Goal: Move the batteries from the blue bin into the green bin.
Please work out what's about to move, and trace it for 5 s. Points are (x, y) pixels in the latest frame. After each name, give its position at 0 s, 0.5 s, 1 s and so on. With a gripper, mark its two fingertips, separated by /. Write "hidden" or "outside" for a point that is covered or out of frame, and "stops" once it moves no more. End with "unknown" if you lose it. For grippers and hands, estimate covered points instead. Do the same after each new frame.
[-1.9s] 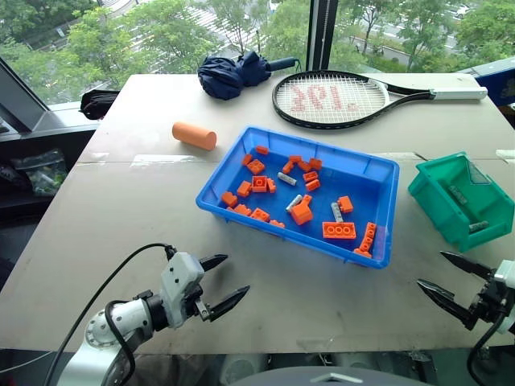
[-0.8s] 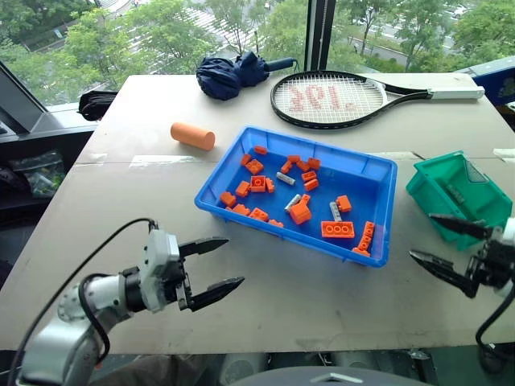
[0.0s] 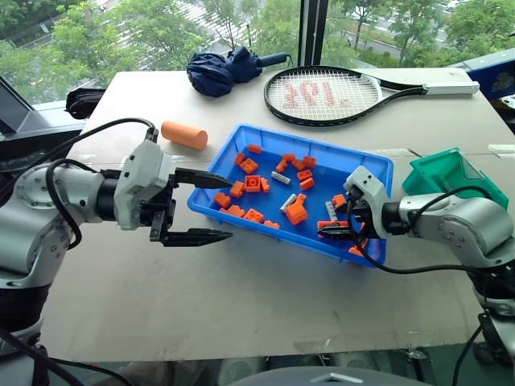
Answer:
gray battery: (331, 211) (327, 211) (331, 191) (433, 174) (459, 205) hidden (461, 216) stops
large orange block: (295, 213) (295, 213) (296, 213) (296, 213) (294, 213) (295, 213) (294, 212) (297, 206) (298, 201) (298, 197) (308, 194)
left gripper: (233, 185)/(233, 235) (235, 186)/(235, 235) (244, 174)/(244, 225) (293, 152)/(297, 205) (293, 154)/(296, 206) (234, 174)/(241, 217) (211, 179)/(222, 220) (210, 176)/(222, 217) (211, 173)/(224, 214) stops
right gripper: (317, 232)/(336, 208) (319, 218)/(332, 206) (327, 195)/(335, 187) (426, 179)/(435, 171) (441, 170)/(477, 156) (320, 189)/(342, 163) (272, 214)/(287, 188) (280, 216)/(287, 194) (283, 211)/(290, 196) (283, 205)/(292, 192) (294, 202)/(301, 188)

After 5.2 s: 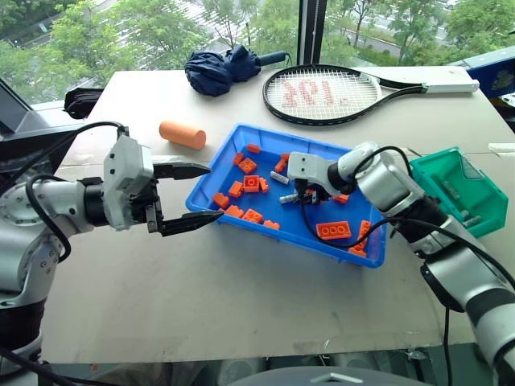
gray battery: (290, 198) (290, 196) (289, 199) (290, 199) (316, 174) (421, 168) hidden hidden (443, 185) stops
gray battery: (279, 178) (279, 178) (278, 178) (279, 178) (281, 177) (279, 177) (276, 178) (275, 178) (276, 177) (302, 179) (367, 185)
large orange block: (312, 192) (356, 181) (359, 188) (360, 188) (362, 188) (360, 187) stops
left gripper: (212, 170)/(224, 212) (216, 168)/(229, 210) (217, 166)/(229, 208) (204, 175)/(217, 214) (223, 160)/(236, 205) (266, 149)/(271, 197) (257, 149)/(262, 194) (211, 158)/(222, 197) (182, 168)/(197, 203) (196, 166)/(210, 202) (230, 163)/(241, 204)
right gripper: (299, 201)/(305, 186) (331, 179)/(339, 165) (312, 189)/(324, 156) (283, 216)/(286, 190) (311, 181)/(315, 168) (415, 172)/(422, 164) (401, 168)/(416, 152) (310, 172)/(330, 148) (270, 188)/(281, 168) (297, 180)/(307, 169) (356, 177)/(373, 164)

